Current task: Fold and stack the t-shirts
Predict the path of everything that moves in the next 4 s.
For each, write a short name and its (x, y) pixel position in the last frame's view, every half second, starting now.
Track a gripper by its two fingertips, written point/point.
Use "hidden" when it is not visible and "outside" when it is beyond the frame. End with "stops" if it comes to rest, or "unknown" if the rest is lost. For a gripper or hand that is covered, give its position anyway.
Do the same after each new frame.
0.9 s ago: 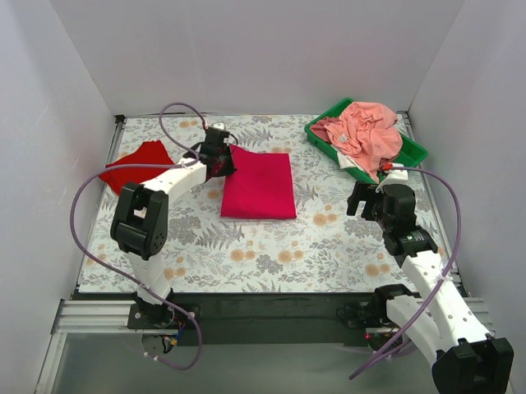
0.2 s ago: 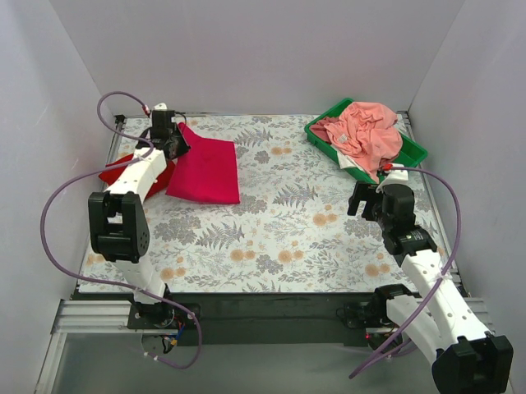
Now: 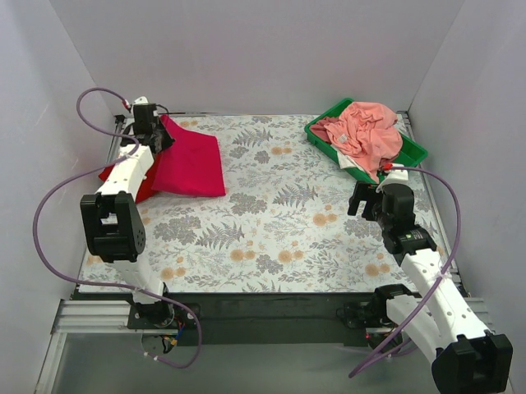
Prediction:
folded magenta t-shirt: (187, 163) (161, 156) (151, 163) (146, 173) stops
robot's left gripper: (165, 143)/(166, 142) (138, 128)/(140, 127) (118, 145)/(119, 144) (115, 182)/(116, 180) (109, 193)/(118, 172) (111, 166)/(123, 141) (121, 197)/(133, 174) (123, 170)/(136, 144) (214, 202)/(238, 189)

